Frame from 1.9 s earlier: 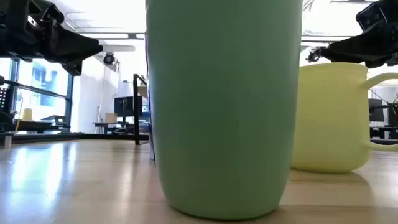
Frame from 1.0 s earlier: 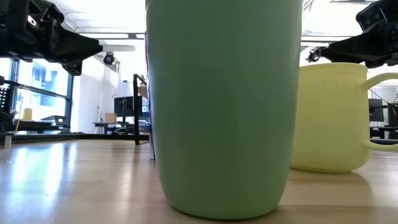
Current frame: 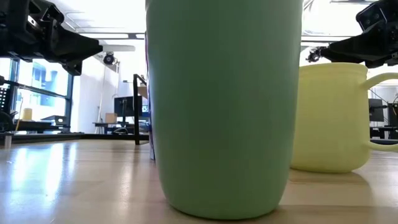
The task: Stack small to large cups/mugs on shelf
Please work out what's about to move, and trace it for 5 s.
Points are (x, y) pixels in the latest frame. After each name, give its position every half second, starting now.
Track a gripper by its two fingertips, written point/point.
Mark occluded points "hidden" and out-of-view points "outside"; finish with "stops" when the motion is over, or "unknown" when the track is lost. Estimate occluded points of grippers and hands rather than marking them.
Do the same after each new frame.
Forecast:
robot's left gripper: (102, 48)/(99, 44) (102, 48)/(99, 44) (102, 47)/(99, 43) (101, 38)/(98, 31) (100, 29)/(97, 20) (94, 36)/(91, 26) (98, 39)/(95, 30) (95, 42)/(92, 33) (93, 41)/(90, 32) (93, 47)/(90, 38) (93, 47)/(89, 38)
robot's right gripper: (330, 48)/(322, 53) (330, 48)/(322, 53) (330, 48)/(322, 53) (326, 28)/(320, 37) (320, 13)/(315, 24) (373, 32)/(373, 48) outside outside outside outside outside

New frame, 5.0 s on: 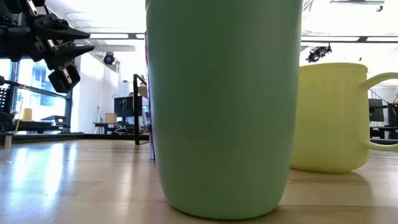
robot's right gripper: outside outside outside (326, 3)/(326, 18) outside/(380, 14) (388, 8)/outside (387, 23)/outside (312, 56)/(317, 67) (298, 59)/(289, 70) (293, 69)/(283, 79) (293, 88)/(284, 95)

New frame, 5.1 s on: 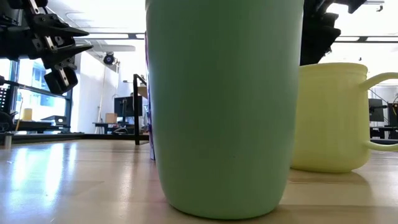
yellow mug: (335, 117) (330, 116) (322, 64) (280, 36) hidden hidden hidden hidden hidden hidden hidden
robot's left gripper: (91, 46)/(88, 36) (91, 46)/(88, 36) (94, 48)/(91, 39) (98, 49)/(96, 40) stops
robot's right gripper: (292, 90)/(284, 97) (295, 105)/(294, 105) (296, 65)/(296, 65) (283, 35)/(283, 35) (261, 47)/(261, 47) (255, 70)/(255, 70) (249, 73)/(249, 73) (250, 75)/(250, 75) (250, 77)/(250, 77) stops

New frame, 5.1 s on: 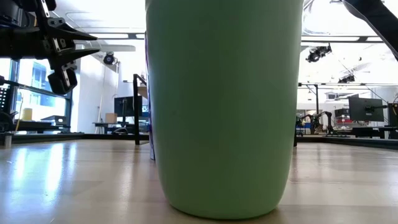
robot's left gripper: (99, 50)/(97, 41) (99, 50)/(97, 41) (99, 50)/(97, 41) (94, 48)/(91, 38) (75, 30)/(71, 19) (31, 7)/outside (25, 15)/(20, 1) (26, 20)/(19, 6) (24, 19)/(17, 4) (16, 15)/outside (13, 13)/outside
robot's right gripper: (247, 76)/(248, 79) (249, 63)/(250, 67) (258, 11)/(259, 19) outside outside outside outside outside outside/(250, 8) outside/(241, 19) (244, 8)/(250, 45)

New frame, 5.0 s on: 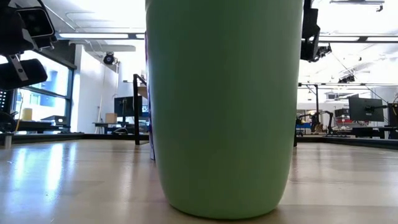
green cup: (224, 101) (231, 71) (239, 41) (242, 19) (226, 29) (223, 35) (221, 37) (216, 39) (212, 48) (211, 56) (212, 58)
robot's left gripper: (13, 13)/outside (13, 13)/outside (25, 19)/(17, 5) (33, 24)/(26, 10) (38, 27)/(32, 14) (49, 35)/(44, 22) (61, 37)/(56, 25) (68, 38)/(64, 27) (71, 39)/(67, 28) (73, 40)/(70, 29) (76, 41)/(72, 29)
robot's right gripper: (244, 8)/(250, 45) (264, 58)/(264, 60) (286, 32)/(286, 32) (247, 4)/(247, 4) (234, 23)/(234, 23) (234, 34)/(234, 34) (229, 33)/(229, 33) (224, 37)/(224, 37) (220, 45)/(220, 45) (218, 52)/(218, 52) (219, 53)/(219, 53)

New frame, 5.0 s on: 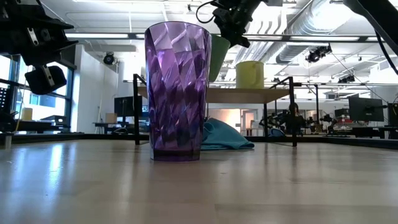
green cup: (212, 58) (205, 58) (209, 62) (211, 64) (211, 68) stops
robot's right gripper: (219, 53)/(219, 53) (207, 48)/(207, 48) (216, 56)/(216, 56) (217, 59)/(217, 59) (216, 61)/(216, 61) (215, 64)/(215, 64) (215, 64)/(215, 64) (214, 64)/(216, 66) (216, 65)/(219, 67) (217, 64)/(220, 66) (217, 61)/(219, 63)

